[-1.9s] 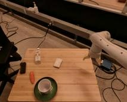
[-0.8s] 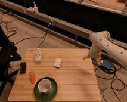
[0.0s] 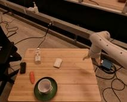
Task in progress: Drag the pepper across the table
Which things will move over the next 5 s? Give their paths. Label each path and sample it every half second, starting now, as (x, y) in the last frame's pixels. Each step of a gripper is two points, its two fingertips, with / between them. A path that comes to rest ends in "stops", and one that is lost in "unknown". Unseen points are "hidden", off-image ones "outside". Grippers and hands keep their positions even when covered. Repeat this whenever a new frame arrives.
robot's right gripper: (85, 61)/(100, 65) (81, 61)/(95, 64) (70, 60)/(83, 62) (57, 64)/(70, 64) (57, 64)/(70, 64) (53, 62)/(66, 60) (41, 61)/(54, 58) (30, 68)/(43, 63) (29, 69)/(43, 64) (28, 72)/(41, 68) (26, 76)/(39, 72)

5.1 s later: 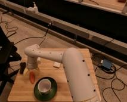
red pepper: (32, 78) (32, 78) (32, 78) (33, 76) (34, 74) (35, 72) (42, 71) (47, 71) (54, 73) (61, 77) (67, 78)
robot's right gripper: (26, 77)/(39, 73) (27, 80)/(36, 77) (30, 79)/(33, 78) (28, 73)/(31, 72) (27, 70)/(31, 69) (34, 68)/(37, 67) (41, 68)/(44, 68) (46, 69)/(49, 69) (53, 71)/(56, 71) (61, 72)/(64, 73) (67, 74)/(70, 75)

